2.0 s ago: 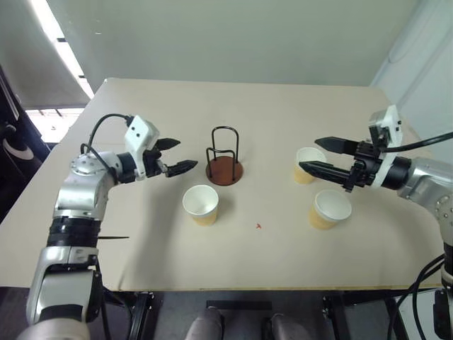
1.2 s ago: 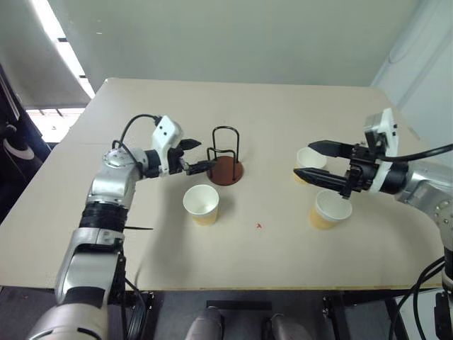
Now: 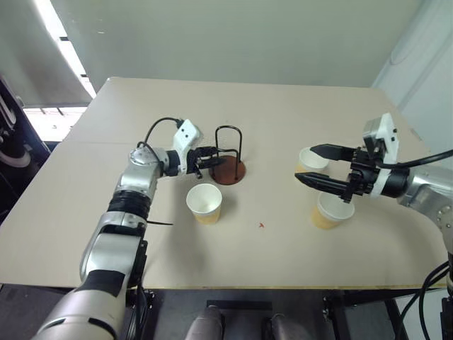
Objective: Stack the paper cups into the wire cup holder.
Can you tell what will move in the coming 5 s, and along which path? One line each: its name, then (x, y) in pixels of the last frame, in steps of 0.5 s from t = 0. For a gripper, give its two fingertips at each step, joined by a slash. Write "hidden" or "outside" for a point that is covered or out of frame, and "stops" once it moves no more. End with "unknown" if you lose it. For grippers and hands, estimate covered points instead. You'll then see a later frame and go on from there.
wire cup holder with wooden base: (227, 158) (246, 168) (264, 178) (275, 192) (272, 209) (269, 216) stops
left gripper: (219, 149)/(226, 160) (238, 159)/(243, 167) (258, 168)/(261, 175) (271, 182)/(273, 188) (270, 199)/(271, 204) (272, 196)/(271, 225) (265, 193)/(259, 228) (245, 171)/(241, 205) (219, 147)/(222, 179) (217, 148)/(220, 182) (218, 149)/(221, 183)
right gripper: (309, 149)/(294, 174) (326, 154)/(312, 184) (343, 160)/(329, 193) (353, 162)/(340, 199) (353, 160)/(339, 198) (354, 158)/(340, 197) (350, 158)/(337, 197) (341, 153)/(329, 190) (328, 143)/(316, 176) (315, 150)/(309, 181) (311, 155)/(305, 181)

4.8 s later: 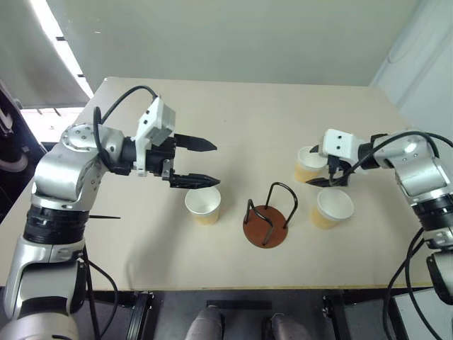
yellow paper cup: (310, 165) (312, 165) (310, 158) (294, 168) (287, 181) (275, 201) (267, 210) stops
yellow paper cup: (202, 205) (202, 205) (202, 205) (202, 205) (202, 205) (202, 205) (202, 205) (202, 205) (201, 206) (198, 210) (197, 215)
left gripper: (217, 148)/(221, 182) (218, 150)/(221, 184) (219, 153)/(221, 187) (224, 155)/(224, 189) (225, 156)/(225, 190) (224, 157)/(224, 190) (209, 177)/(204, 213) (201, 201)/(191, 238) (203, 211)/(190, 246) (202, 221)/(194, 241) (200, 228)/(199, 234)
right gripper: (309, 152)/(305, 182) (312, 161)/(306, 179) (314, 163)/(305, 173) (299, 178)/(291, 191) (292, 194)/(286, 206) (278, 190)/(283, 214) (268, 161)/(273, 198) (264, 146)/(264, 187) (275, 162)/(276, 201) (289, 174)/(291, 212) (294, 174)/(296, 210)

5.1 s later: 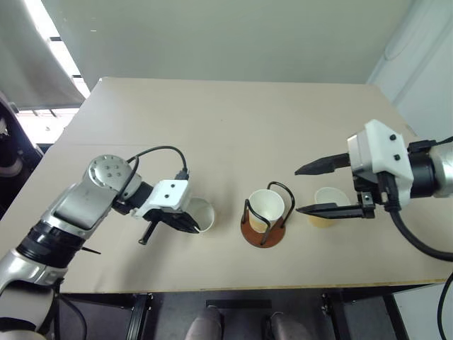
yellow paper cup: (197, 215) (198, 198) (226, 172) (257, 166) (269, 179) (272, 189) (273, 203) (269, 208) stops
yellow paper cup: (331, 209) (331, 209) (331, 209) (331, 209) (331, 209) (331, 209) (331, 209) (331, 209) (331, 209) (334, 208) (336, 174)
left gripper: (200, 229)/(199, 233) (200, 203)/(201, 210) (226, 173)/(228, 183) (256, 166)/(258, 177) (268, 181)/(268, 192) (271, 192)/(271, 202) (276, 200)/(269, 210) (290, 160)/(273, 193) (250, 156)/(236, 193) (237, 158)/(226, 195) (232, 160)/(223, 197)
right gripper: (294, 174)/(296, 210) (296, 170)/(297, 206) (305, 175)/(306, 209) (313, 177)/(313, 210) (332, 166)/(329, 202) (335, 161)/(330, 200) (332, 162)/(326, 201) (334, 171)/(327, 206) (335, 193)/(335, 223) (334, 207)/(334, 225) (338, 182)/(333, 194)

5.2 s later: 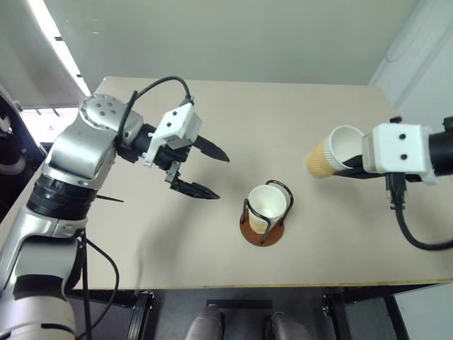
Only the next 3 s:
wire cup holder with wooden base: (268, 217) (262, 217) (254, 217) stops
yellow paper cup: (267, 210) (261, 211) (254, 211) stops
yellow paper cup: (268, 208) (262, 208) (255, 208) stops
yellow paper cup: (337, 152) (297, 167) (281, 180) (276, 180) (268, 191) (258, 201) (258, 203)
left gripper: (229, 161)/(220, 198) (228, 163)/(219, 199) (226, 166)/(217, 202) (226, 166)/(217, 202) (226, 165)/(217, 202) (223, 165)/(215, 201) (197, 148)/(205, 174)
right gripper: (342, 163)/(333, 174) (303, 181)/(297, 191) (286, 194)/(282, 203) (281, 193)/(278, 203) (273, 200)/(274, 211) (275, 151)/(275, 166) (317, 126)/(309, 133)

